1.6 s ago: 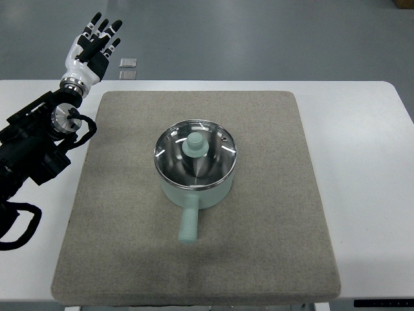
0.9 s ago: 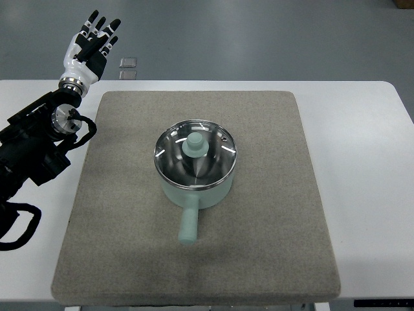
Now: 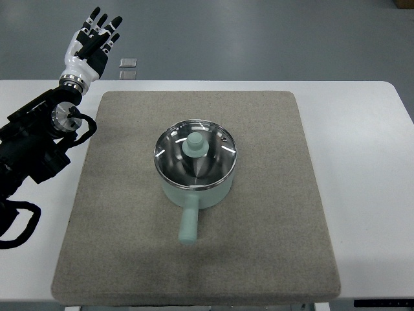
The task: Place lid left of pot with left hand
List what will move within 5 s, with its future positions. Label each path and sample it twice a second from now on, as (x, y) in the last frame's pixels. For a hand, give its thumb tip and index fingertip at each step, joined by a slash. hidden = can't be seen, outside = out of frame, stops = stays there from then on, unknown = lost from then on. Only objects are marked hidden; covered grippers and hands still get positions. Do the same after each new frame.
black and white robot hand: (120, 18)/(98, 8) (147, 22)/(128, 4) (174, 25)/(157, 0) (193, 65)/(210, 7) (189, 105)/(231, 59) (178, 127)/(235, 97) (163, 143)/(227, 131) (163, 146)/(226, 136) (161, 146)/(225, 140) (167, 147)/(224, 142) (174, 147)/(222, 144)

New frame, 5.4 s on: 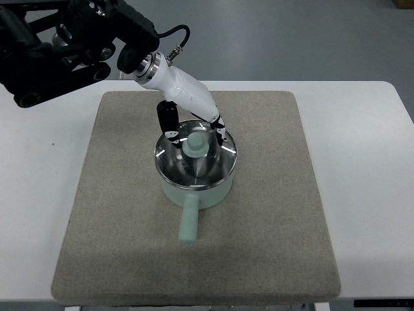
glass lid with mint green knob: (195, 154) (195, 154) (196, 154) (197, 153) (198, 150) (200, 147) (185, 120) (143, 103) (115, 106) (115, 122) (119, 130)
black and white robot hand: (179, 148)/(221, 145) (180, 148)/(221, 146) (186, 148)/(214, 148) (187, 145)/(210, 146) (191, 140)/(211, 140) (193, 137)/(214, 137) (178, 111)/(197, 108) (134, 95)/(152, 89) (106, 99)/(123, 91) (106, 117)/(122, 108) (109, 124)/(124, 116)

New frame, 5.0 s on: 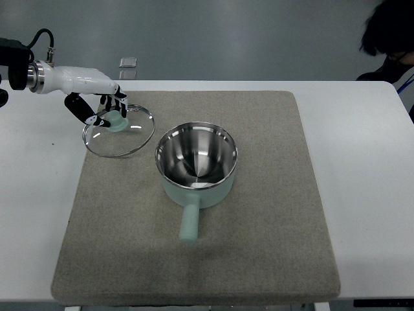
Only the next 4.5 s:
glass lid with mint green knob: (119, 130) (115, 133) (117, 136) (119, 139) stops
black and white robot hand: (109, 125)/(124, 117) (106, 128)/(120, 119) (109, 132)/(123, 123) (106, 133)/(130, 116) (108, 115)/(131, 80) (110, 85)/(116, 34) (107, 58)/(88, 9) (100, 43)/(68, 7) (88, 40)/(60, 22) (78, 38)/(53, 34)

